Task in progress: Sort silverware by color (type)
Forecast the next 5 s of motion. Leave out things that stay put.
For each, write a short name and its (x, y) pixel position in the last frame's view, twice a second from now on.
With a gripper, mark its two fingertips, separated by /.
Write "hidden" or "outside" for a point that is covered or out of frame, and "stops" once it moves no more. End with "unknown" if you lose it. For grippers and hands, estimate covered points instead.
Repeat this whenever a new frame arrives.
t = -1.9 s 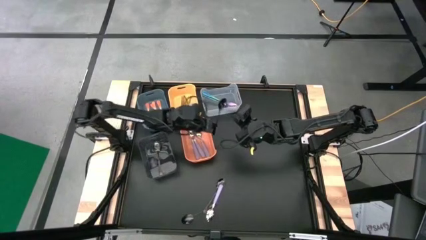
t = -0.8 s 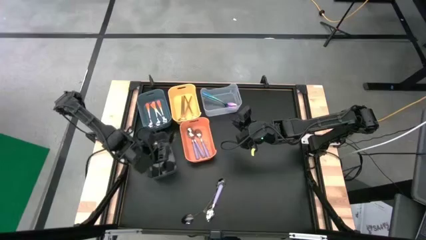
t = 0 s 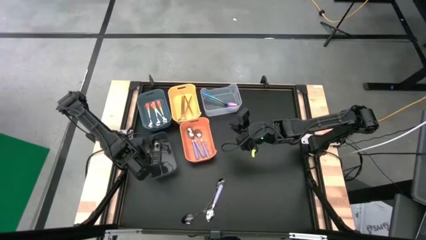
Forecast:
robot's left gripper: (150, 163)/(150, 163) (150, 166)/(151, 166) (150, 166)/(151, 166) (155, 165)/(156, 165) (178, 155)/(179, 155) (188, 147)/(188, 148) (195, 147)/(196, 149) (211, 175)/(210, 183) (206, 197)/(204, 205) (207, 199)/(206, 207) (218, 188)/(220, 196)
robot's right gripper: (231, 127)/(230, 124) (231, 127)/(230, 123) (231, 128)/(230, 124) (231, 128)/(230, 124) (231, 128)/(230, 124) (231, 128)/(230, 124) (230, 128)/(230, 124) (230, 160)/(229, 156) (238, 183)/(236, 178) (235, 176)/(233, 171) (235, 175)/(233, 171)

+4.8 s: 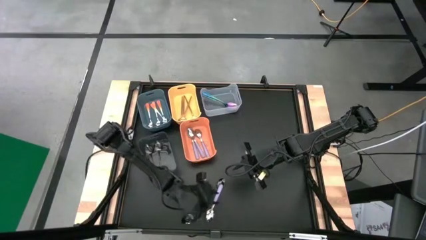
black metal spoon: (214, 194) (214, 194) (214, 194) (214, 194) (215, 195) (215, 197) (215, 197) (214, 193) (204, 182) (184, 168) (164, 153)
robot's left gripper: (219, 194)/(219, 202) (215, 190)/(217, 197) (215, 190)/(216, 197) (213, 190)/(215, 198) (213, 187)/(214, 193) (213, 189)/(213, 190) (214, 189)/(214, 189) (214, 187)/(214, 187) (210, 175)/(210, 175) (193, 155)/(193, 155) (162, 148)/(162, 148)

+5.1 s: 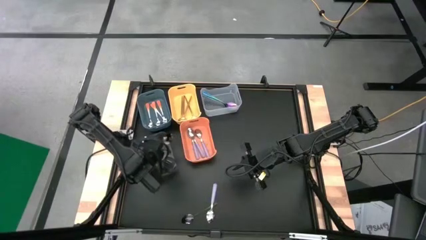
robot's left gripper: (162, 148)/(162, 148) (160, 151)/(160, 151) (156, 154)/(158, 155) (156, 155)/(159, 155) (157, 155)/(159, 155) (159, 156)/(161, 157) (166, 159)/(168, 160) (169, 157)/(171, 158) stops
robot's right gripper: (235, 175)/(233, 171) (235, 175)/(233, 171) (235, 175)/(233, 171) (235, 175)/(233, 171) (235, 175)/(233, 171) (234, 177)/(231, 169) (226, 185)/(220, 173) (222, 203)/(213, 193) (218, 206)/(209, 198) stops

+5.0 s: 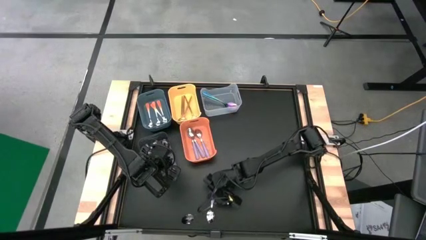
lavender-handled spoon: (212, 203) (212, 203) (212, 203) (213, 202) (213, 202) (212, 202) (207, 200) (200, 196) (192, 189) (198, 176) (207, 166)
robot's left gripper: (170, 157)/(172, 158) (171, 157)/(173, 158) (171, 157)/(173, 158) (171, 157)/(173, 159) (171, 157)/(173, 159) (171, 157)/(173, 159) (171, 158)/(173, 159) (168, 161)/(170, 162) (163, 162)/(165, 163) (162, 157)/(164, 159) (163, 157)/(164, 158)
robot's right gripper: (217, 207)/(208, 199) (216, 207)/(208, 200) (215, 203)/(209, 197) (216, 202)/(210, 196) (215, 200)/(213, 197) (214, 199)/(213, 198) (209, 200)/(208, 199) (200, 194)/(200, 192) (193, 189)/(193, 187) (192, 172)/(192, 171) (202, 146)/(202, 146)

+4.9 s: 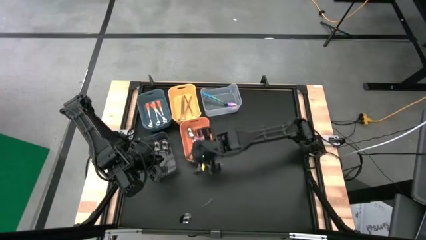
lavender-handled spoon: (206, 165) (211, 169) (215, 173) (215, 173) (215, 172) (215, 172) (215, 172) (215, 172) (216, 173) (217, 177) (211, 177)
robot's right gripper: (198, 152)/(198, 152) (206, 153)/(206, 153) (210, 170)/(210, 169) (212, 175)/(213, 169) (214, 175)/(216, 168) (216, 173)/(218, 167) (214, 173)/(216, 167) (215, 171)/(215, 170) (216, 175)/(216, 175) (217, 179)/(217, 178) (211, 179)/(211, 179)

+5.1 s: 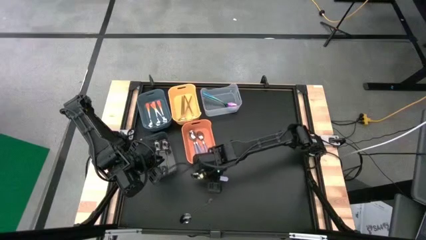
lavender-handled spoon: (210, 177) (204, 151) (200, 141) stops
robot's left gripper: (163, 157)/(165, 159) (163, 157)/(165, 159) (163, 157)/(165, 159) (163, 157)/(165, 159) (163, 157)/(165, 159) (162, 160)/(163, 162) (161, 162)/(162, 164) (190, 183)/(191, 185) (201, 208)/(202, 210) (200, 213)/(201, 215) (200, 211)/(200, 215)
robot's right gripper: (208, 177)/(208, 177) (201, 150)/(201, 150) (199, 139)/(199, 139) (199, 141)/(199, 141) (198, 142)/(200, 139) (196, 142)/(198, 139) (206, 147)/(207, 142) (237, 145)/(238, 140) (252, 147)/(253, 142) (251, 159)/(252, 154) (250, 162)/(250, 157)

